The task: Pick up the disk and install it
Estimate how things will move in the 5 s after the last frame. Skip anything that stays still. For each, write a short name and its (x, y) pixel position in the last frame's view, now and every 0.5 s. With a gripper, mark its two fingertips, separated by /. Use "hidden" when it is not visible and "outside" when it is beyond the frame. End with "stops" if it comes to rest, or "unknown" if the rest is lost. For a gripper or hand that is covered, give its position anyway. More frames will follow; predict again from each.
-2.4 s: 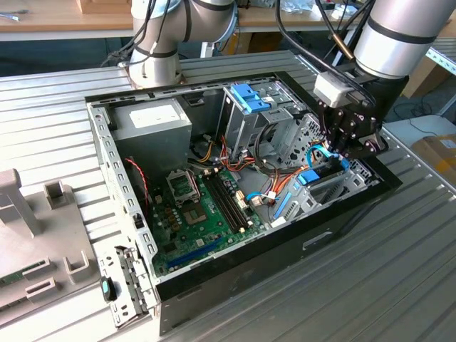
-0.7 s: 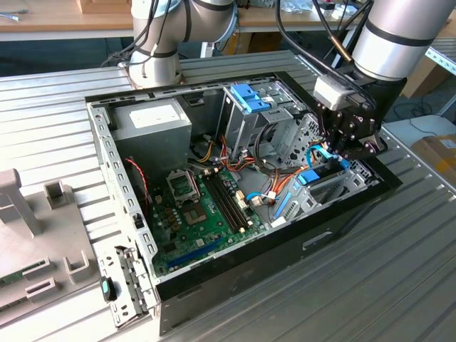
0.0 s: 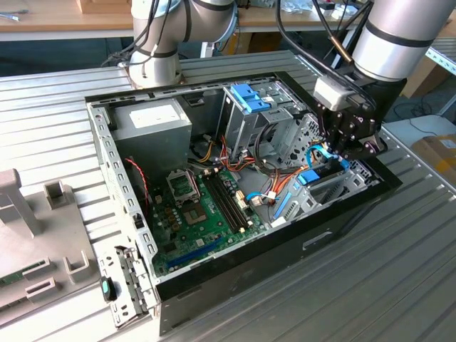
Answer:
gripper: (330, 161)/(333, 163) (329, 162)/(332, 165) (329, 163)/(332, 165) (329, 163)/(331, 165) (329, 163)/(331, 166) (328, 163)/(331, 166) (331, 156)/(336, 162) (334, 153)/(340, 158) stops

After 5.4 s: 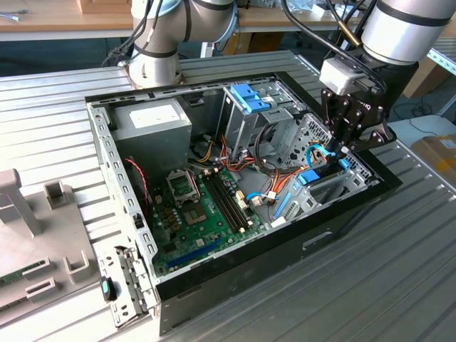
gripper: (333, 151)/(339, 156) (333, 151)/(339, 156) (334, 151)/(340, 156) (338, 146)/(344, 152) (340, 143)/(346, 148) (333, 146)/(339, 152) (333, 149)/(339, 155) (333, 150)/(338, 155) (334, 151)/(336, 154) stops

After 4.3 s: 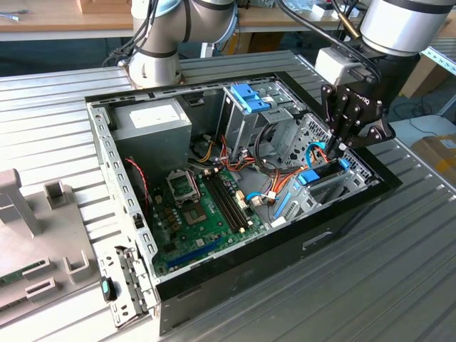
gripper: (334, 151)/(336, 154) (331, 149)/(334, 152) (330, 154)/(332, 157) (330, 156)/(332, 159) (330, 157)/(332, 160) (329, 159)/(331, 162) stops

